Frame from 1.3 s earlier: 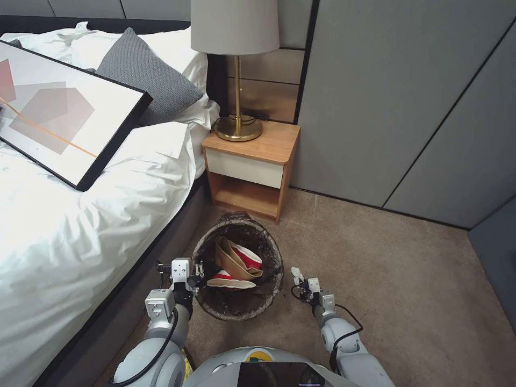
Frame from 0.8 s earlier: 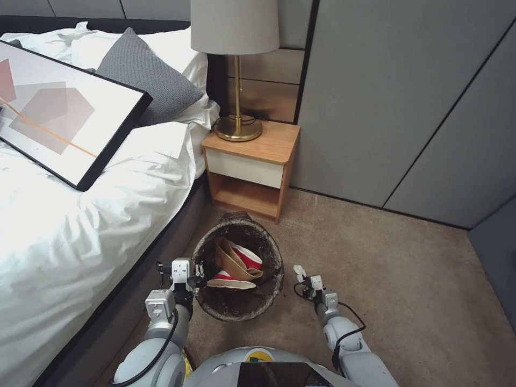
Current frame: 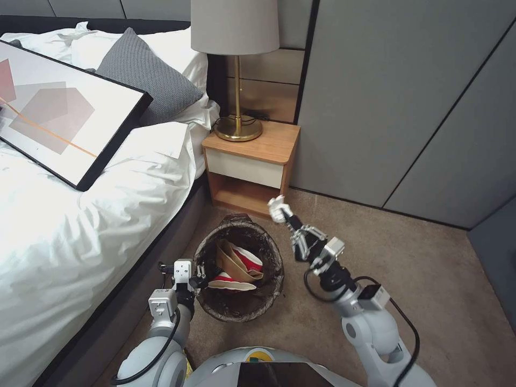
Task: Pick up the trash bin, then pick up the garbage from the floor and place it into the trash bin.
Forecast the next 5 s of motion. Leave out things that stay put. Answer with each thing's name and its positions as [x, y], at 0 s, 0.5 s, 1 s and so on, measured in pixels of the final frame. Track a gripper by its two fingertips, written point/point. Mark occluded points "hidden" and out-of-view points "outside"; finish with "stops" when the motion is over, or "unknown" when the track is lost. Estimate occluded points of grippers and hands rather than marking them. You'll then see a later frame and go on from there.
crumpled white tissue: [278, 209] [265, 238] [252, 268] [239, 298] [235, 296] [236, 291] [236, 291] [237, 292] [238, 293] [243, 293] [244, 293]
gold and silver foil wrapper: hidden hidden hidden hidden hidden hidden hidden hidden [283, 277] [308, 283] [311, 285]
yellow snack bag: [185, 367] [185, 367] [185, 367] [185, 367] [185, 367] [185, 367] [188, 363] [196, 353] [216, 338] [237, 337] [239, 339]
robot's right gripper: [286, 211]/[286, 211] [244, 256]/[244, 256] [244, 258]/[239, 265] [254, 250]/[235, 274] [331, 221]/[293, 231] [351, 241]/[310, 245] [356, 238]/[315, 241] [360, 234]/[319, 237] [359, 232]/[318, 235] [356, 229]/[316, 233] [359, 227]/[319, 229]

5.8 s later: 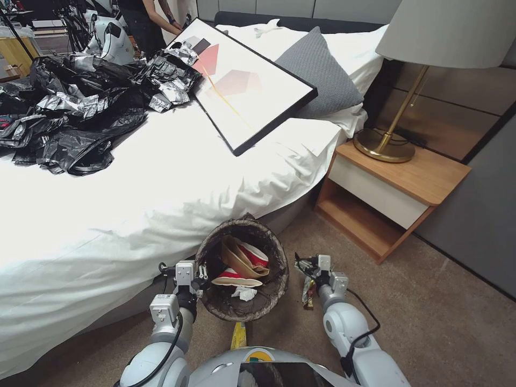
gold and silver foil wrapper: [311, 285] [311, 285] [311, 285] [318, 281] [315, 247] [311, 213] [288, 213] [253, 250] [246, 262] [238, 276] [236, 275]
robot's left gripper: [206, 253]/[206, 253] [206, 253]/[206, 253] [205, 253]/[205, 253] [205, 252]/[205, 252] [205, 253]/[205, 253] [207, 255]/[207, 255] [210, 258]/[210, 258] stops
robot's right gripper: [321, 255]/[295, 253] [323, 271]/[299, 269] [322, 280]/[302, 278] [316, 279]/[309, 279] [313, 276]/[313, 276] [314, 224]/[314, 224] [265, 231]/[265, 231] [246, 259]/[245, 259] [247, 256]/[239, 266] [253, 253]/[232, 279] [321, 235]/[284, 246]

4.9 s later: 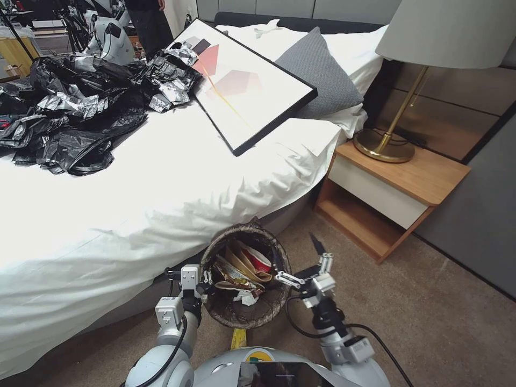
yellow snack bag: [239, 339] [239, 339] hidden hidden hidden hidden hidden [299, 269] stops
robot's left gripper: [211, 259]/[212, 259] [210, 258]/[211, 258] [210, 257]/[210, 257] [210, 257]/[210, 257] [209, 256]/[209, 256] [209, 255]/[209, 255] [208, 254]/[208, 254] [208, 253]/[208, 253] [207, 253]/[207, 253] [206, 253]/[206, 253] [202, 253]/[202, 253]
robot's right gripper: [306, 235]/[271, 249] [326, 234]/[290, 241] [326, 234]/[289, 241] [326, 234]/[290, 241] [330, 228]/[294, 234] [333, 225]/[296, 232] [333, 224]/[296, 232] [336, 224]/[299, 230] [339, 222]/[302, 227] [336, 217]/[306, 216] [312, 236]/[289, 234]

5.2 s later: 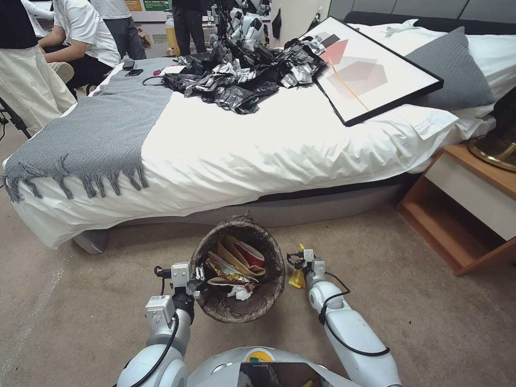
yellow snack bag: [299, 268] [300, 267] [301, 266] [303, 265] [296, 262] [273, 257] [250, 252] [244, 254] [242, 257] [240, 253] [237, 260]
robot's right gripper: [308, 248]/[286, 248] [314, 261]/[292, 262] [310, 259]/[298, 259] [304, 258]/[304, 258] [307, 251]/[307, 251] [300, 188]/[300, 188] [242, 232]/[242, 232] [238, 241]/[238, 242] [243, 238]/[231, 252] [251, 234]/[229, 261] [341, 215]/[303, 220]

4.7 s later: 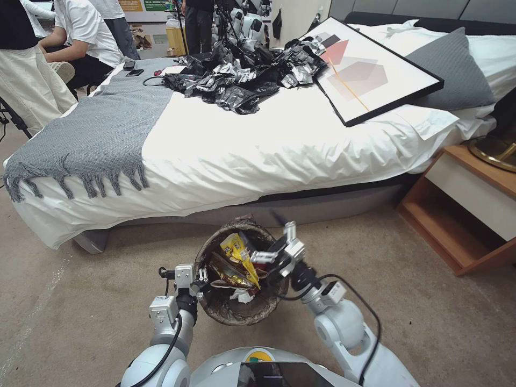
small red wrapper: hidden hidden hidden hidden [303, 288] [333, 303] [351, 315] stops
robot's right gripper: [276, 208]/[246, 229] [352, 228]/[313, 230] [349, 230]/[310, 232] [352, 226]/[314, 227] [351, 224]/[313, 226] [351, 224]/[314, 226] [356, 225]/[318, 226] [374, 267]/[338, 262] [383, 319]/[347, 313] [379, 327]/[345, 321] [376, 324]/[344, 321]

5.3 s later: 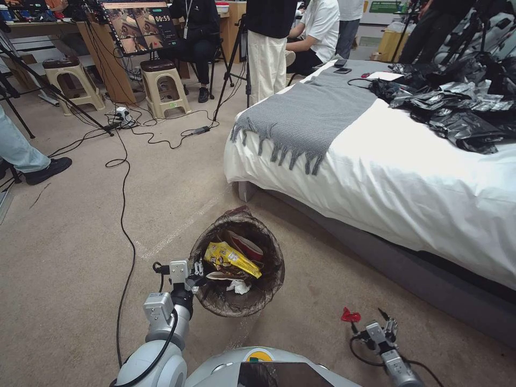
robot's right gripper: [381, 311]/[355, 323] [382, 299]/[370, 324] [364, 298]/[351, 324] [363, 302]/[351, 328] [361, 305]/[348, 331] [360, 309]/[348, 334] [362, 311]/[349, 335] [364, 313]/[351, 337] [364, 313]/[351, 338] [369, 315]/[357, 336] [363, 319]/[356, 331]

